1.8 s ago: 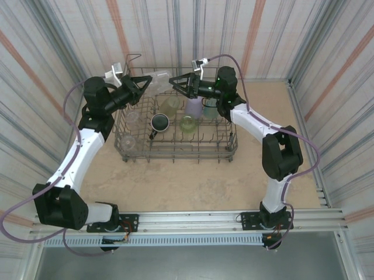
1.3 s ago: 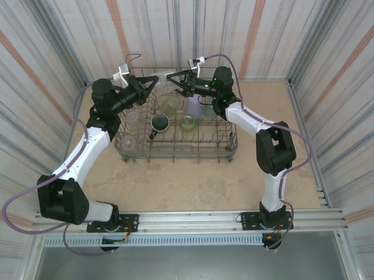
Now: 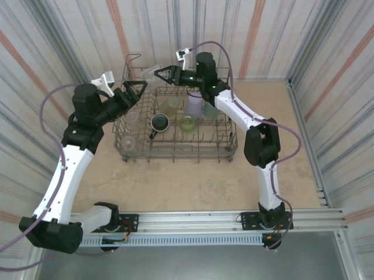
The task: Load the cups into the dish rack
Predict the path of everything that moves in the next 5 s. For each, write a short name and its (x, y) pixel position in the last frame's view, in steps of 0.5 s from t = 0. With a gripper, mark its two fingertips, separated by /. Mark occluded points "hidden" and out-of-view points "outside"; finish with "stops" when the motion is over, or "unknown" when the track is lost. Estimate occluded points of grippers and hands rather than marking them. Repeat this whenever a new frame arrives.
clear plastic cup: (153, 78) (143, 93) (141, 97) (137, 101) (137, 107) stops
robot's left gripper: (135, 95)/(145, 84) (113, 106)/(130, 97) (106, 111)/(125, 102) (106, 113)/(125, 103) (107, 114)/(126, 105) (108, 114)/(126, 105) stops
robot's right gripper: (155, 73)/(161, 75) (143, 91)/(153, 89) (139, 96)/(150, 92) (135, 102)/(146, 96) (135, 108)/(145, 101) (134, 113)/(145, 106) (135, 113)/(149, 106) (138, 108)/(153, 103) (138, 107)/(154, 105) (136, 108)/(152, 108) (136, 106)/(151, 108)

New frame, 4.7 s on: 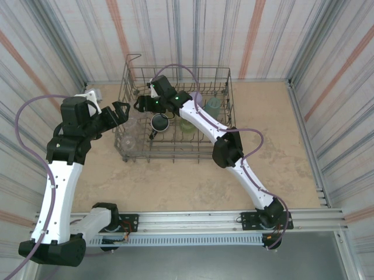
clear plastic cup: (136, 110) (137, 109) (136, 111) (136, 112) (136, 114) (136, 116) (136, 115) (137, 110) (143, 106) (154, 105) (160, 104)
robot's left gripper: (110, 115)/(128, 106) (110, 115)/(128, 107) (110, 116)/(128, 107) (110, 116)/(128, 107) (110, 116)/(128, 107) (109, 116)/(127, 107) (109, 116)/(127, 107) (109, 117)/(127, 108) (107, 112)/(126, 104) (120, 108)/(136, 99) (141, 101)/(149, 94)
robot's right gripper: (135, 107)/(150, 108) (138, 107)/(153, 108) (135, 107)/(150, 109) (132, 106)/(146, 109) (133, 111)/(148, 112) (135, 113)/(149, 113) (134, 114)/(146, 114) (135, 109)/(147, 110) (145, 108)/(156, 110) (161, 103)/(170, 107) (168, 104)/(172, 108)

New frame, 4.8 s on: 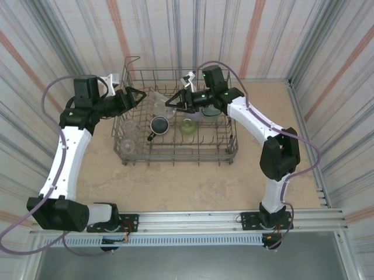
clear plastic cup: (161, 104) (160, 103) (159, 101) (158, 98) (158, 90) (161, 91) (156, 91) (144, 93) (139, 105) (135, 109) (136, 109)
robot's left gripper: (134, 102)/(145, 95) (147, 98)/(151, 94) (157, 99)/(157, 99) (154, 90)/(154, 90) (154, 85)/(154, 85) (156, 86)/(156, 85) (154, 94)/(155, 85) (127, 97)/(134, 86) (107, 108)/(122, 98) (103, 113)/(119, 103) (105, 116)/(121, 105)
robot's right gripper: (166, 105)/(172, 108) (167, 104)/(171, 107) (170, 98)/(172, 101) (171, 102)/(175, 108) (169, 88)/(170, 95) (168, 84)/(168, 90) (164, 85)/(165, 91) (147, 86)/(154, 87) (141, 103)/(152, 101) (133, 106)/(145, 101) (136, 109)/(147, 104)

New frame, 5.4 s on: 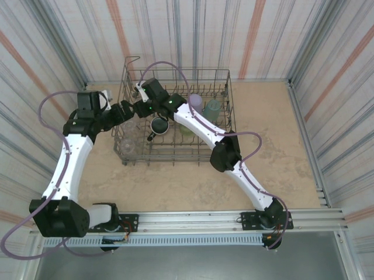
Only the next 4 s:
gray wire dish rack: (175, 116) (175, 116) (181, 115) (183, 114) stops
black mug with white rim: (159, 127) (159, 127) (164, 126) (167, 126) stops
robot's left gripper: (119, 118)/(135, 108) (118, 117)/(134, 107) (129, 119)/(146, 110) (123, 116)/(139, 106) (107, 117)/(124, 106) (89, 127)/(108, 115) (94, 147)/(113, 137) (99, 140)/(118, 134) (108, 132)/(128, 130)
robot's right gripper: (134, 110)/(145, 104) (132, 111)/(143, 105) (136, 115)/(147, 108) (136, 117)/(149, 109) (132, 112)/(149, 103) (180, 81)/(201, 76) (250, 114)/(272, 117) (258, 132)/(278, 137) (254, 129)/(273, 133)

